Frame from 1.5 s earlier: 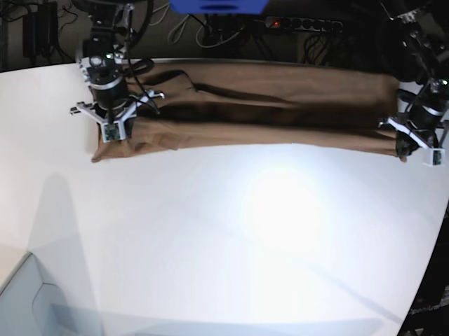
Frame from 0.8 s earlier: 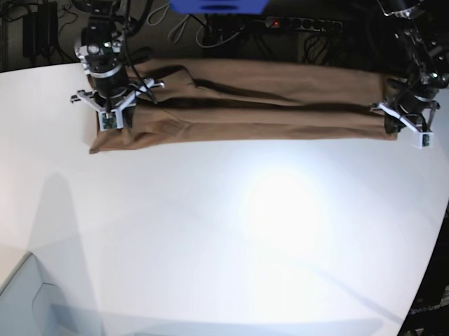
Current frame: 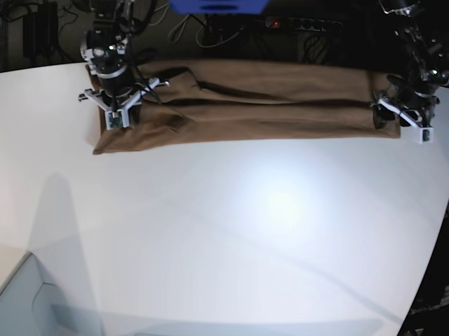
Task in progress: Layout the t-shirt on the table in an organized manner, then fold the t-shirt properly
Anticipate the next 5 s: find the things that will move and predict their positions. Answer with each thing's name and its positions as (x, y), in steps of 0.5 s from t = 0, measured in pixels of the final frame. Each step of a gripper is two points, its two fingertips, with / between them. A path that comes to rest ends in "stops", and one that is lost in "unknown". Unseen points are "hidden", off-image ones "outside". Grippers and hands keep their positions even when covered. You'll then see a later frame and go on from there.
brown t-shirt: (246, 104) (246, 104) (246, 104) (246, 105) (253, 113) (254, 119) (246, 117) (236, 116) (224, 113) stops
robot's left gripper: (398, 124)/(376, 124) (413, 114)/(391, 116) (405, 110)/(384, 114) (394, 115)/(392, 115) (411, 147)/(409, 147) (395, 144)/(393, 144) (342, 142)/(338, 142) (295, 140)/(292, 139) (262, 132)/(259, 131) (242, 124)/(240, 122) (243, 136)/(240, 134)
robot's right gripper: (135, 119)/(133, 119) (135, 120)/(132, 120) (135, 122)/(132, 123) (135, 123)/(132, 123) (136, 124)/(133, 124) (159, 123)/(156, 123) stops

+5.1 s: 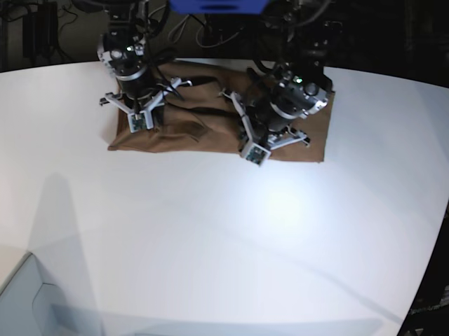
brown t-shirt: (223, 113) (221, 112) (219, 112) (217, 112) (217, 112) (217, 112) (217, 112) (217, 113) (219, 116) (227, 119) (240, 121)
robot's left gripper: (243, 137)/(240, 135) (226, 134)/(223, 132) (226, 126)/(219, 121) (237, 141)/(220, 128) (297, 134)/(287, 130) (295, 131)/(286, 128) (294, 131)/(285, 128) (294, 128)/(285, 125) (309, 134)/(300, 133) (310, 142)/(301, 140) (348, 132)/(339, 131)
robot's right gripper: (160, 121)/(158, 121) (160, 121)/(158, 122) (160, 121)/(157, 122) (160, 121)/(157, 122) (165, 120)/(152, 122) (159, 125)/(131, 130) (148, 112)/(121, 114) (151, 116)/(127, 117) (142, 126)/(139, 126) (164, 133)/(160, 134) (202, 141)/(199, 142)

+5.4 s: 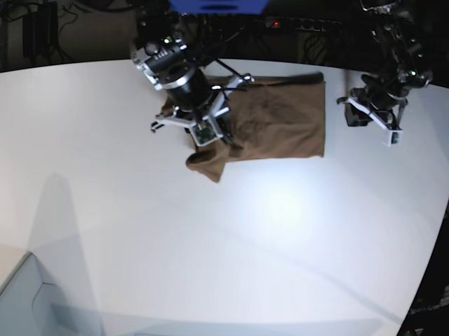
brown t-shirt: (251, 122) (262, 122) (274, 122) (275, 120) stops
robot's left gripper: (353, 121)/(346, 120) (324, 127)/(324, 127) (324, 126)/(324, 126) (324, 123)/(324, 123) (324, 123)/(324, 123) (369, 102)/(368, 101) (366, 113)/(337, 106) (340, 120)/(309, 114) (337, 117)/(309, 114) (338, 115)/(312, 113) (338, 127)/(315, 125)
robot's right gripper: (228, 138)/(224, 140) (258, 134)/(255, 137) (305, 126)/(302, 129) (312, 129)/(307, 136) (325, 138)/(304, 162) (259, 151)/(232, 166) (229, 143)/(201, 155) (219, 136)/(192, 150) stops

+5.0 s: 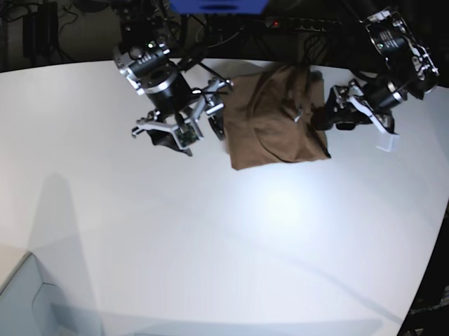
brown t-shirt: (276, 119) (276, 119) (276, 119) (273, 119) (253, 118) (229, 123) (217, 133) (201, 137) (196, 141) (187, 155) (186, 155)
robot's left gripper: (338, 127)/(315, 125) (324, 115)/(302, 113) (330, 117)/(306, 115) (317, 123)/(293, 121) (284, 128)/(270, 127) (257, 140)/(254, 139) (233, 174)/(231, 169) (189, 166)/(189, 161) (182, 169)/(183, 164) (172, 194)/(180, 166) (221, 283)/(211, 251)
robot's right gripper: (220, 136)/(193, 149) (221, 131)/(194, 145) (221, 131)/(194, 144) (221, 130)/(194, 144) (219, 131)/(192, 144) (159, 129)/(132, 136) (116, 124)/(89, 127) (90, 122)/(64, 121) (94, 121)/(67, 120) (94, 120)/(68, 119) (115, 118)/(89, 118)

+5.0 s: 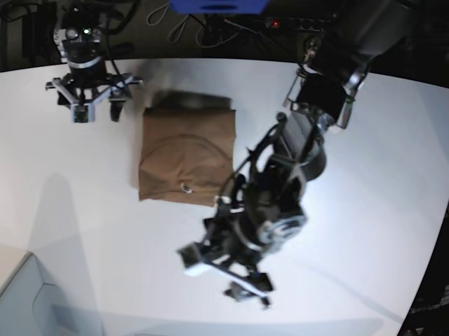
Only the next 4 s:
robot's left gripper: (221, 283)/(211, 251) (397, 164)/(397, 164) (417, 72)/(417, 72) (428, 36)/(428, 36) (413, 30)/(413, 30) (348, 21)/(348, 21) (317, 23)/(317, 23) (294, 17)/(294, 17) (304, 20)/(304, 20)
robot's right gripper: (115, 118)/(89, 118) (161, 112)/(154, 113) (169, 115)/(162, 117) (161, 114)/(154, 116) (120, 104)/(114, 105) (77, 44)/(72, 43) (117, 13)/(113, 12) outside outside

